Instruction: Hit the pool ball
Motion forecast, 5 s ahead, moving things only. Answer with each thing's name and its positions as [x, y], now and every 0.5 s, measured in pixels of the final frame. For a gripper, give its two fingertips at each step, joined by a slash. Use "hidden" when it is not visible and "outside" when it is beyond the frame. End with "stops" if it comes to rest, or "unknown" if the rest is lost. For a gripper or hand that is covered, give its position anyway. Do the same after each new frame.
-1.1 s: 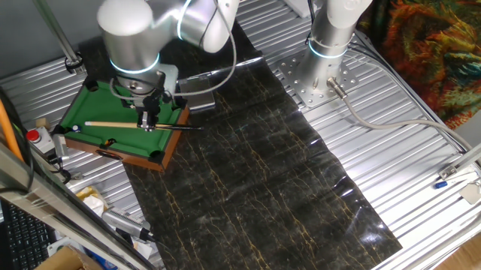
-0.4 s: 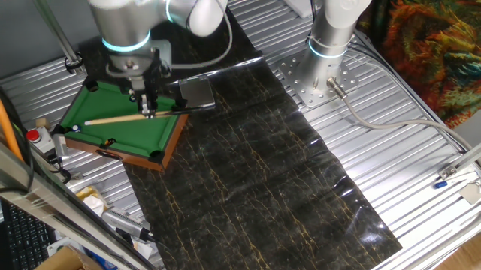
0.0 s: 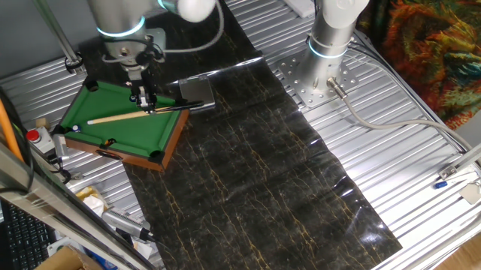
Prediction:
wooden pool cue with black handle: [145, 113] [146, 113] [144, 112] [141, 110] [137, 111] [137, 113] [138, 117] [130, 119] [127, 117] [126, 111] [125, 104]
gripper: [152, 110]/[152, 114] [154, 111]/[154, 114] [152, 107]/[152, 111] [148, 107]/[148, 111] [143, 109]/[143, 112] [145, 112]/[145, 115] [144, 114]/[144, 118] [135, 116]/[134, 120] [134, 113]/[134, 116] [131, 108]/[131, 112] [133, 104]/[131, 107]

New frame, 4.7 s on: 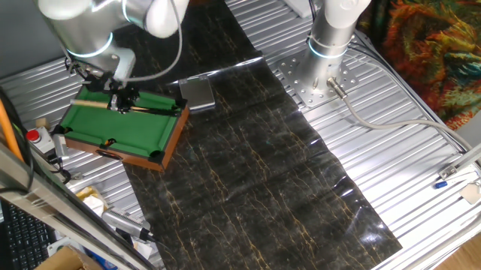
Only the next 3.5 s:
wooden pool cue with black handle: [125, 108] [125, 102] [137, 96] [151, 101] [154, 111] [156, 120] stops
gripper: [132, 107]/[131, 111] [134, 103]/[131, 107] [143, 101]/[139, 103] [153, 105]/[148, 105] [156, 115]/[152, 113] [156, 123]/[152, 121] stops

